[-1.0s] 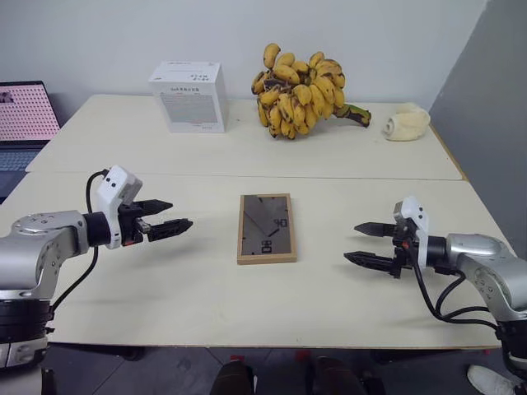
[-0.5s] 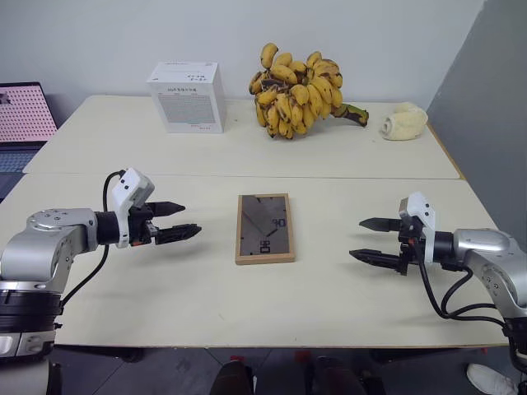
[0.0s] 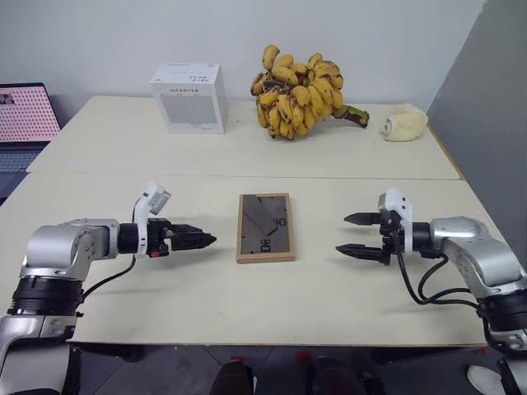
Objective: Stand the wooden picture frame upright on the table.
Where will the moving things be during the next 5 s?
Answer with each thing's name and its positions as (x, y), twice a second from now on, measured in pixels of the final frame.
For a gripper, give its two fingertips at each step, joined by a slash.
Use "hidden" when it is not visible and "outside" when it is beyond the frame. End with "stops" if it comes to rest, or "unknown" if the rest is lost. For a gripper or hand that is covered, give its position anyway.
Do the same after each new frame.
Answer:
wooden picture frame: (266, 228) (268, 226) (270, 224) (271, 222) (268, 213) (266, 200) (262, 188) (268, 201) (263, 210) (281, 211) (285, 209)
left gripper: (217, 239)/(203, 231) (236, 238)/(230, 241) (255, 231)/(250, 236) (271, 234)/(265, 239) (269, 230)/(265, 235) (264, 221)/(260, 226) (259, 212)/(255, 218) (263, 222)/(259, 228) (258, 227)/(254, 232) (274, 225)/(269, 230) (279, 224)/(274, 229)
right gripper: (343, 219)/(335, 248) (331, 233)/(327, 245) (302, 240)/(301, 245) (296, 241)/(295, 244) (291, 223)/(288, 231) (281, 195)/(273, 210) (270, 173)/(257, 193) (288, 188)/(281, 207) (354, 162)/(340, 203) (301, 177)/(298, 207) (301, 179)/(300, 193)

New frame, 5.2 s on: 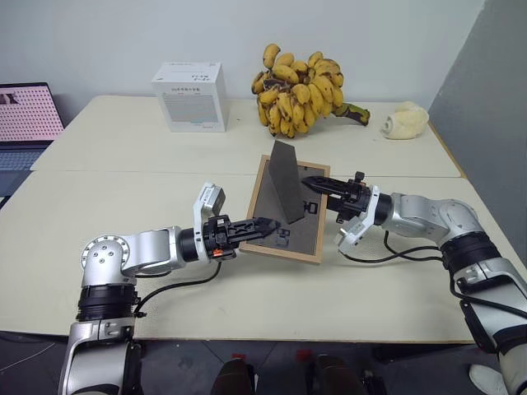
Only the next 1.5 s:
wooden picture frame: (287, 208) (283, 197) (280, 192) (277, 189)
left gripper: (281, 224)/(276, 229) (233, 193)/(225, 204) (221, 209)/(205, 206) (221, 239)/(196, 217)
right gripper: (301, 180)/(301, 188) (298, 173)/(298, 193) (289, 191)/(287, 209) (279, 216)/(273, 228)

